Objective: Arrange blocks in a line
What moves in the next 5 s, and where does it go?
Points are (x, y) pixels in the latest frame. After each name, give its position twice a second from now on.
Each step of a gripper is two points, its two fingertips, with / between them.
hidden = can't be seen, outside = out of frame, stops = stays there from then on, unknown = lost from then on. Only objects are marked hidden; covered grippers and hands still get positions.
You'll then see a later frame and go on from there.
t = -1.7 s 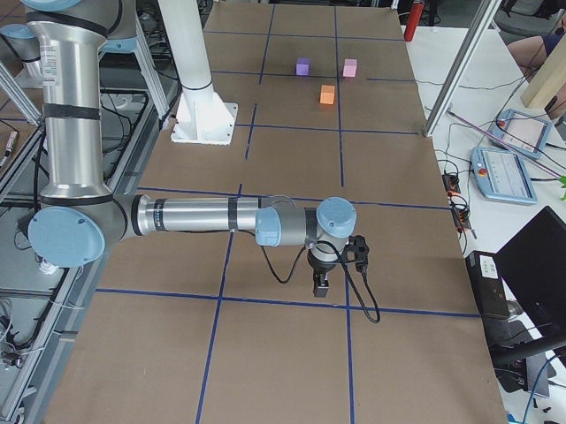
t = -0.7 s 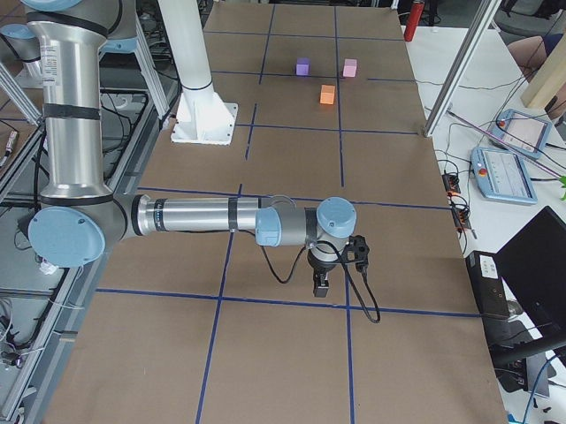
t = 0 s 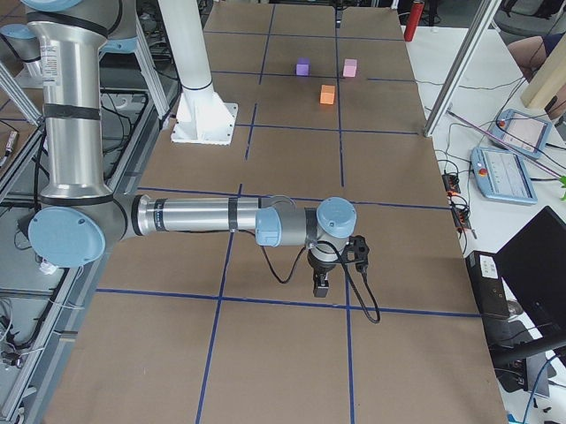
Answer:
robot's left gripper: (332, 23)/(332, 30) (332, 48)/(332, 53) (329, 64)/(329, 69) (326, 73)/(326, 80) (318, 83)/(317, 92) (320, 82)/(316, 92) (323, 82)/(319, 92) (324, 85)/(321, 96) (324, 89)/(321, 100) (323, 92)/(321, 101) (326, 88)/(325, 94)

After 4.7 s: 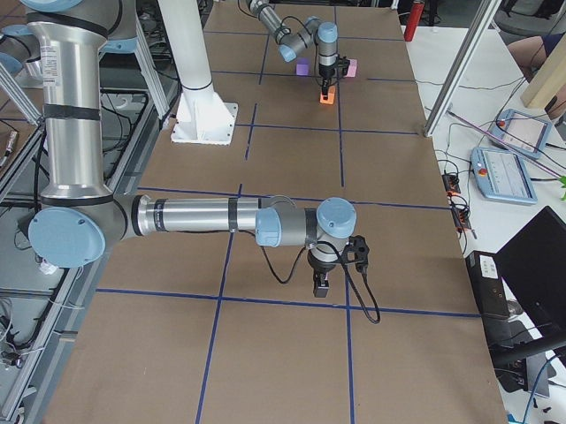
orange block: (327, 95) (329, 81) (331, 67) (333, 55) (332, 59) (331, 62) (330, 65) stops
robot's left gripper: (323, 94)/(321, 101) (328, 82)/(326, 87) (330, 62)/(329, 67) (327, 55)/(327, 60) (327, 58)/(327, 63) (324, 64)/(325, 69) (323, 65)/(323, 70) (323, 66)/(323, 71) (322, 66)/(322, 72) (322, 64)/(322, 72) (324, 60)/(323, 69)

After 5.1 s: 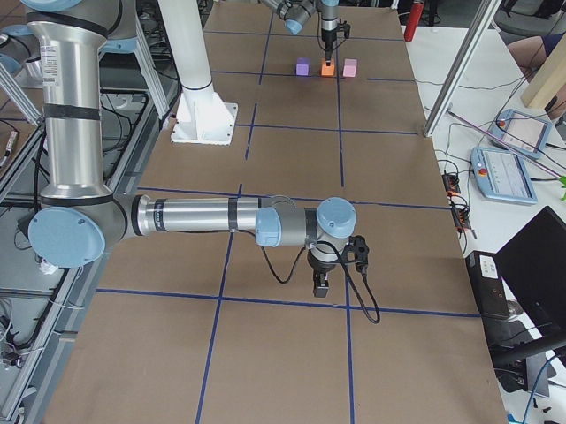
robot's left gripper: (324, 58)/(324, 67) (331, 37)/(331, 46) (334, 26)/(334, 35) (339, 8)/(337, 17) outside outside outside outside stops

